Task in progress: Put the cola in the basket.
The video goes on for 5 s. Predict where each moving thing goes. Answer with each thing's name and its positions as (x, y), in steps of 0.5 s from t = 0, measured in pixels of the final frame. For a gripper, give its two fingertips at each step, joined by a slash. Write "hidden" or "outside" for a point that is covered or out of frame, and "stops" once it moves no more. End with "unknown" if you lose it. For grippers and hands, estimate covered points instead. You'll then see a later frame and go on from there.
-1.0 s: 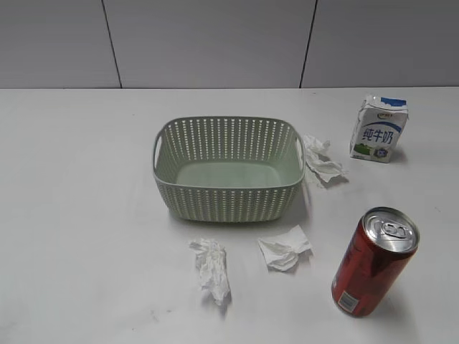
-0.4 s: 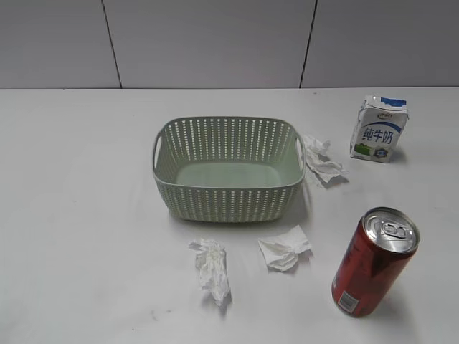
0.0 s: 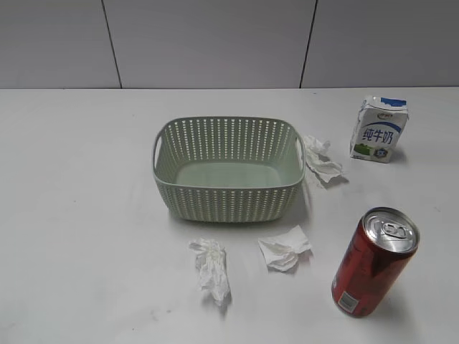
red cola can: (374, 262) (374, 262) (374, 262) (374, 262) (374, 262) (377, 266) (327, 192) (274, 115) (240, 100) (219, 134) (205, 158)
robot's right gripper: outside outside outside (402, 239)/(446, 224) (365, 241)/(409, 230) (371, 261)/(411, 251) (361, 202)/(400, 194) (301, 49)/(336, 39) (207, 133)/(231, 110) (198, 158)/(220, 136) (190, 155)/(220, 128)

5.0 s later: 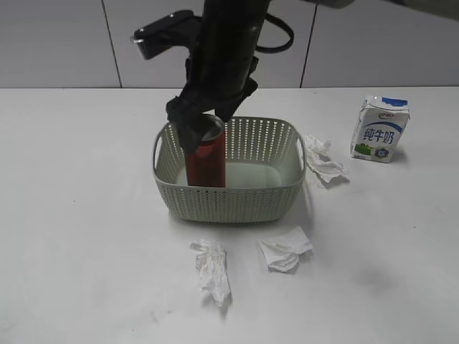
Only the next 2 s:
robot's right gripper: (190, 150)/(220, 123) (270, 47)/(311, 34) (442, 64)/outside outside outside

